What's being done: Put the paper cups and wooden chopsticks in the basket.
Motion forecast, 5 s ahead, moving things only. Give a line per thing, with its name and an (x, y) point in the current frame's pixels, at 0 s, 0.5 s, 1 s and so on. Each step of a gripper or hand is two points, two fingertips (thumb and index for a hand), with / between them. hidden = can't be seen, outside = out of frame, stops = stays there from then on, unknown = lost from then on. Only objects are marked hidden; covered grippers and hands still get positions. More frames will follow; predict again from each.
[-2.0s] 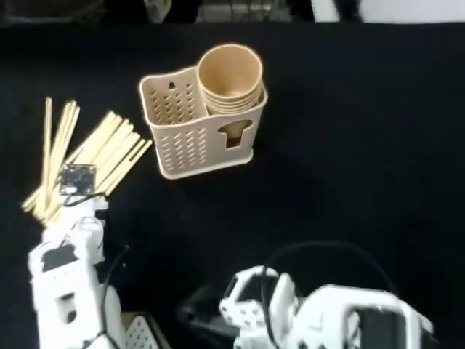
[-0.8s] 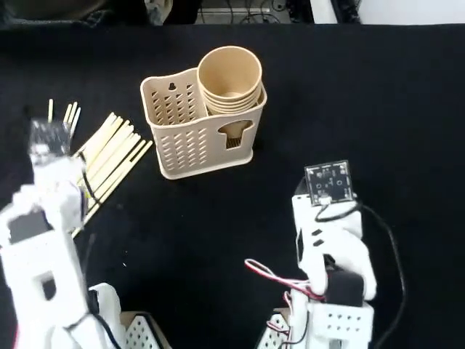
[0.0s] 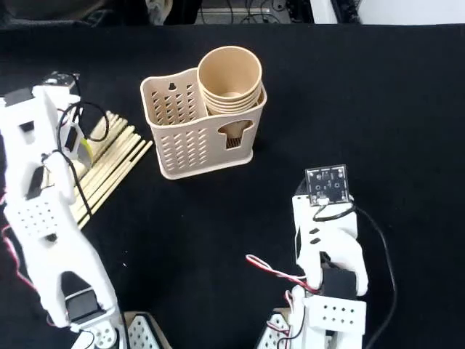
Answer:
wooden chopstick: (70, 160) (68, 153) (64, 131) (57, 95) (50, 58) (75, 45) (122, 48) (162, 55) (159, 99) (162, 131) (167, 138)
wooden chopstick: (78, 164) (74, 157) (69, 138) (82, 132) (95, 126) (115, 142) (139, 172) (159, 196) (159, 196) (159, 196) (159, 201)
wooden chopstick: (68, 160) (67, 154) (64, 135) (69, 128) (74, 122) (85, 113) (100, 103) (112, 94) stops
wooden chopstick: (81, 167) (76, 159) (71, 138) (97, 140) (123, 141) (136, 138) (142, 131) (146, 125) stops
wooden chopstick: (76, 164) (73, 157) (68, 138) (94, 144) (119, 149) (135, 152) (145, 153) (153, 154) stops
wooden chopstick: (73, 163) (70, 156) (65, 138) (68, 147) (71, 155) (73, 157) (75, 156) (76, 154) (76, 154) (76, 154) (78, 164)
wooden chopstick: (74, 164) (71, 156) (65, 142) hidden hidden hidden hidden (65, 173) (65, 173) (65, 173) (90, 174)
left gripper: (58, 149)/(87, 157) (71, 150)/(83, 153) (67, 115)/(77, 117) (60, 89)/(69, 89) (52, 63)/(61, 61) (76, 52)/(84, 51) (121, 52)/(130, 51) (156, 59)/(173, 58) (98, 99)/(127, 97) (64, 145)/(87, 155) (80, 173)/(87, 178)

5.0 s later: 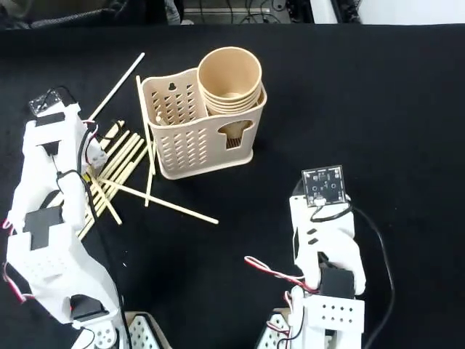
wooden chopstick: (83, 171) (76, 120) (79, 68) (134, 64) (161, 101) (165, 110) stops
wooden chopstick: (159, 201) (159, 201) (159, 201) (159, 201) (159, 201) (159, 201) (159, 201) (156, 213) (152, 228) (147, 243) (146, 249)
left gripper: (80, 173)/(87, 178) (78, 142)/(85, 145) (87, 84)/(97, 82) (142, 87)/(150, 84) (112, 104)/(141, 95) (85, 149)/(112, 159) (89, 181)/(109, 196) (94, 189)/(110, 201) (99, 192)/(110, 200) (103, 195)/(110, 198) (104, 196)/(111, 198)

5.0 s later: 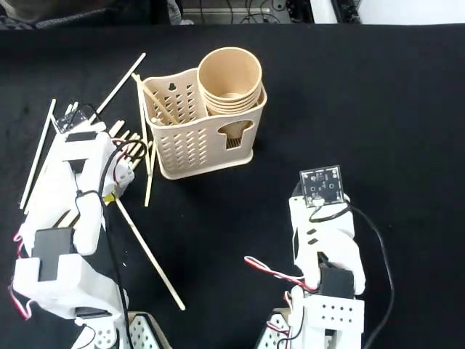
wooden chopstick: (146, 249) (134, 224) (100, 120) (116, 4) (154, 69) (164, 94) (169, 108) stops
wooden chopstick: (112, 94) (112, 94) (112, 94) (112, 94) (112, 94) (112, 94) (112, 94) (111, 93) (98, 87) (80, 81) (80, 81)
wooden chopstick: (76, 166) (76, 166) (75, 166) (75, 166) hidden hidden (75, 166) (76, 166) (79, 167) (78, 158) (69, 124)
wooden chopstick: (86, 178) (85, 178) (85, 178) (85, 178) (85, 178) (85, 178) (85, 178) (84, 178) (83, 176) (80, 170) hidden
wooden chopstick: (81, 170) (81, 170) (81, 170) (81, 170) (81, 170) (81, 170) (81, 170) (80, 170) (75, 172) (70, 173) (70, 173)
wooden chopstick: (87, 180) (87, 180) (87, 180) (87, 180) (87, 180) (87, 180) (87, 180) (92, 180) (101, 180) stops
wooden chopstick: (97, 184) (97, 184) (97, 184) (97, 184) (97, 184) (97, 184) (97, 184) (101, 185) (107, 187) stops
wooden chopstick: (101, 184) (101, 184) (101, 184) (101, 184) (101, 184) (101, 184) (101, 184) (97, 182) (90, 180) stops
wooden chopstick: (104, 189) (104, 189) (104, 189) (104, 189) (104, 189) (104, 189) (104, 189) (107, 190) (111, 192) stops
wooden chopstick: (110, 191) (113, 193) (113, 193) (113, 193) (113, 193) (113, 193) (113, 193) (114, 194) (117, 195) stops
left gripper: (104, 196)/(111, 198) (94, 153)/(102, 153) (52, 32)/(61, 31) (89, 0)/(98, 0) (113, 0)/(124, 0) (85, 51)/(109, 49) (68, 113)/(98, 111) (70, 159)/(93, 159) (76, 158)/(87, 158) (75, 150)/(83, 150) (64, 125)/(73, 125)

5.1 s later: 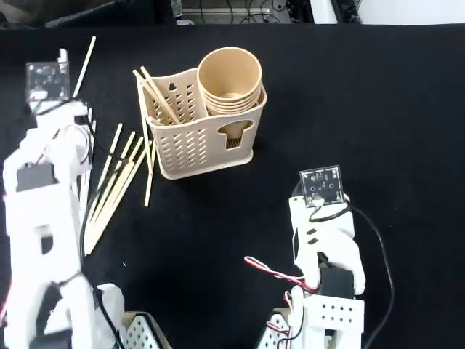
wooden chopstick: (67, 116) (31, 73) (79, 58) (127, 67) (176, 91) (195, 100) stops
wooden chopstick: hidden hidden (55, 167) (55, 167) (55, 167) (55, 167) (55, 167) (55, 174) (51, 102) (76, 52) (116, 54)
wooden chopstick: (70, 173) (70, 173) (70, 173) (70, 173) (70, 173) (70, 173) (70, 173) (52, 169) (50, 85) (75, 40) (113, 98)
wooden chopstick: (89, 180) (89, 180) (89, 180) (89, 180) (89, 180) (89, 180) (89, 180) (111, 177) stops
left gripper: (62, 120)/(70, 120) (36, 83)/(46, 79) (86, 70)/(98, 66) (86, 75)/(104, 70) (53, 93)/(80, 86) (31, 132)/(56, 125) (36, 167)/(58, 167) (44, 164)/(52, 162) (43, 99)/(52, 96) (70, 52)/(81, 50) (92, 57)/(108, 53)

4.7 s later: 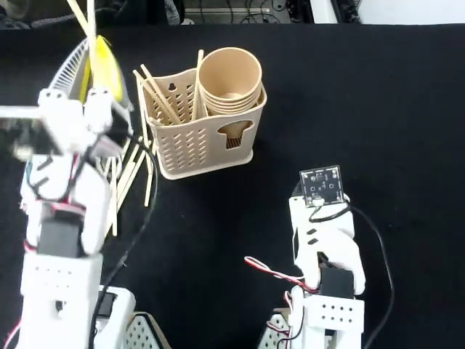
wooden chopstick: (144, 125) (144, 125) (144, 125) (144, 125) (144, 125) (134, 126) stops
wooden chopstick: (94, 38) (130, 64) (165, 91) (176, 103) (169, 104) stops
wooden chopstick: (92, 33) (126, 142) (160, 251) (174, 294) stops
wooden chopstick: (110, 188) (110, 188) (110, 188) (110, 188) (110, 188) (102, 174) (90, 129) (78, 83) (94, 59) (149, 67) (169, 83)
wooden chopstick: (115, 177) (115, 177) (115, 177) (115, 177) (115, 177) (103, 174) (95, 129) (88, 83) (104, 56) (158, 59) (189, 95)
wooden chopstick: (115, 193) (115, 193) (115, 193) (115, 193) (115, 193) (124, 226) stops
wooden chopstick: (121, 198) (121, 198) (121, 198) (121, 198) (121, 198) (137, 201) stops
left gripper: (89, 39)/(100, 36) (94, 69)/(114, 64) (100, 100)/(128, 92) (98, 137)/(129, 130) (93, 177)/(122, 174) (95, 173)/(105, 173) (86, 129)/(98, 125) (76, 85)/(92, 77) (88, 59)/(109, 51) (130, 60)/(160, 57) (127, 65)/(158, 59)

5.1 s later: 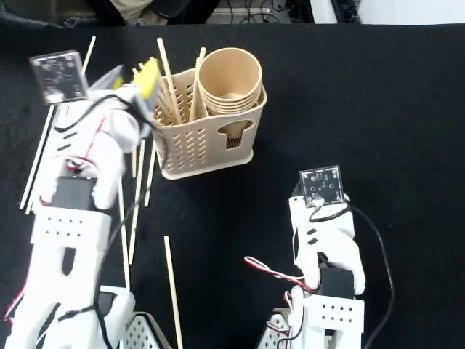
wooden chopstick: (44, 159) (44, 159) (44, 159) (42, 158) (42, 150) (49, 133) (57, 116) hidden hidden hidden hidden
wooden chopstick: (50, 159) (50, 159) (49, 159) (45, 158) (40, 143) (38, 110) (35, 76) (89, 68) (124, 76) (143, 73) (155, 63)
left gripper: (123, 65)/(153, 58) (70, 97)/(99, 92) (34, 126)/(61, 123) (32, 140)/(51, 140) (36, 126)/(47, 125) (34, 87)/(44, 85) (31, 48)/(41, 45) (84, 48)/(97, 46) (119, 57)/(131, 56) (140, 60)/(151, 61) (152, 55)/(162, 55)
human hand: outside outside outside outside outside outside outside (185, 253)/(198, 253) (240, 226)/(258, 239) (238, 207)/(260, 229) (174, 205)/(197, 225)

